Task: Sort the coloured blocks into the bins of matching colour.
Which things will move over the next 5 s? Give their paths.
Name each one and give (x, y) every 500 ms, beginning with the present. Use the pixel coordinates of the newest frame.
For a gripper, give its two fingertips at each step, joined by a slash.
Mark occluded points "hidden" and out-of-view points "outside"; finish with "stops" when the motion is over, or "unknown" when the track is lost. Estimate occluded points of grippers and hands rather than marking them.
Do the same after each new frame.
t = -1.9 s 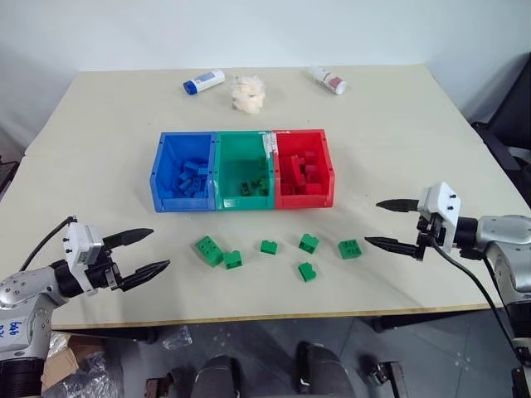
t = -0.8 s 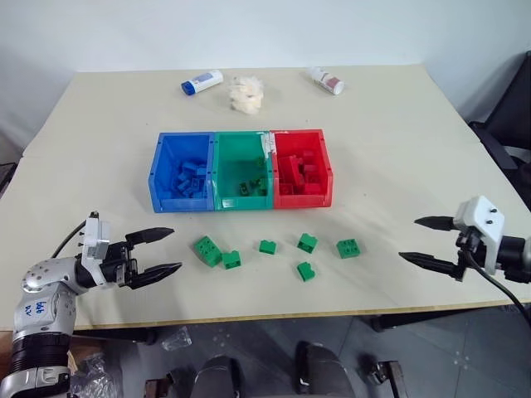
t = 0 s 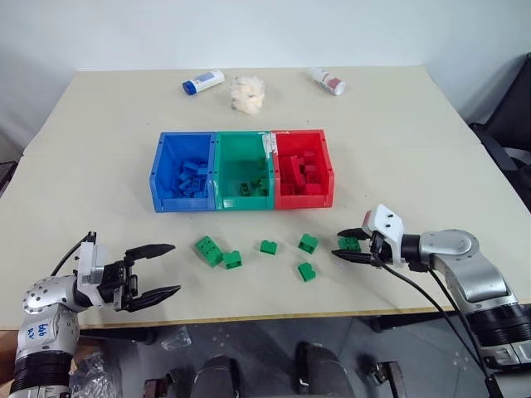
square green block: (349, 245) (338, 222) (288, 199) (239, 177) (242, 176) (245, 176) (242, 177) (238, 179) (231, 185) stops
small green block: (308, 243) (307, 243) (306, 243) (305, 243) (307, 243) (310, 244) (294, 221) (254, 169) (237, 164) stops
left gripper: (176, 247)/(181, 287) (178, 245)/(184, 286) (184, 240)/(190, 281) (190, 235)/(195, 275) (189, 233)/(195, 273) (188, 233)/(193, 272) (187, 238)/(193, 279) (189, 235)/(195, 277) (188, 235)/(194, 276) (182, 235)/(188, 275) (182, 237)/(188, 277)
right gripper: (337, 234)/(331, 251) (327, 211)/(319, 228) (296, 182)/(284, 206) (265, 154)/(248, 184) (292, 192)/(279, 224) (307, 225)/(297, 257) (283, 209)/(276, 227) (248, 159)/(237, 174) (253, 150)/(236, 175) (318, 213)/(310, 248) (321, 232)/(316, 262)

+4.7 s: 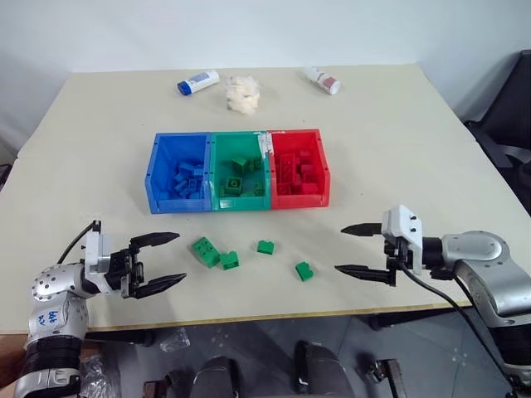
small green block: (265, 247) (266, 245) (266, 243) (261, 223) (246, 168) (242, 174) stops
small green block: (304, 271) (305, 271) (305, 271) (304, 271) (303, 272) (302, 271) (306, 272) (307, 272) (307, 272) (305, 268) (295, 247)
left gripper: (180, 235)/(187, 274) (183, 238)/(189, 279) (186, 242)/(192, 283) (190, 243)/(196, 285) (188, 241)/(197, 281) (172, 241)/(187, 278) (152, 252)/(173, 287) (178, 250)/(196, 284) (192, 258)/(202, 298) (193, 266)/(201, 308) (193, 265)/(203, 308)
right gripper: (340, 231)/(334, 267) (309, 233)/(304, 259) (277, 236)/(274, 251) (260, 216)/(255, 230) (251, 159)/(240, 184) (267, 179)/(262, 218) (287, 210)/(290, 250) (305, 229)/(309, 269) (322, 248)/(328, 288) (306, 250)/(307, 285) (293, 234)/(291, 258)

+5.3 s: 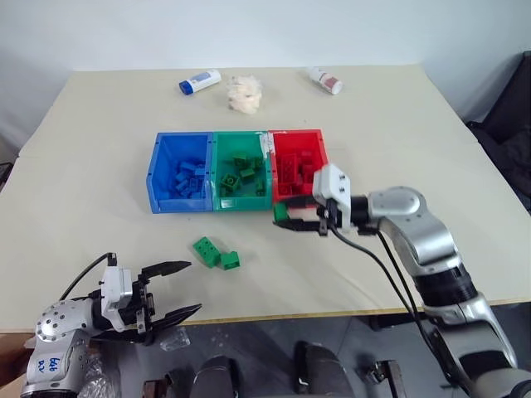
small green block: (280, 212) (255, 178) (250, 172) (256, 171) (258, 171) (261, 172) (265, 173) (264, 174) stops
long green block: (207, 252) (203, 253) (201, 254) (207, 252) (209, 249) (212, 243) (219, 237) (221, 238) (222, 240) (228, 232) (244, 187)
left gripper: (192, 264)/(202, 305) (189, 254)/(200, 294) (179, 251)/(193, 289) (144, 268)/(168, 301) (172, 247)/(193, 278) (204, 228)/(219, 255) (219, 225)/(226, 243) (221, 225)/(227, 240) (223, 226)/(228, 237) (228, 218)/(233, 229) (241, 171)/(249, 184)
right gripper: (277, 202)/(273, 222) (247, 160)/(238, 194) (283, 195)/(284, 235) (302, 213)/(305, 251) (298, 214)/(298, 251) (294, 212)/(292, 250) (295, 211)/(291, 249) (295, 211)/(291, 248) (296, 211)/(291, 248) (302, 209)/(297, 247) (307, 210)/(299, 246)

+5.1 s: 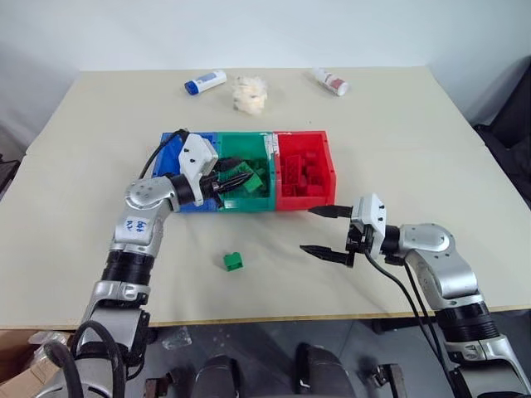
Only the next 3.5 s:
long green block: (247, 177) (244, 191) stops
small green block: (233, 261) (228, 263) (228, 263) (227, 263) (228, 260) (228, 247) (231, 204) (239, 169)
left gripper: (244, 160)/(253, 173) (226, 164)/(242, 197) (177, 237)/(188, 275) (193, 240)/(201, 281) (222, 242)/(227, 272) (241, 240)/(243, 256) (242, 196)/(247, 210) (251, 159)/(258, 173)
right gripper: (308, 210)/(300, 246) (309, 211)/(301, 248) (308, 214)/(304, 251) (307, 219)/(306, 257) (307, 223)/(308, 264) (310, 222)/(307, 262) (316, 203)/(307, 241) (324, 181)/(308, 215)

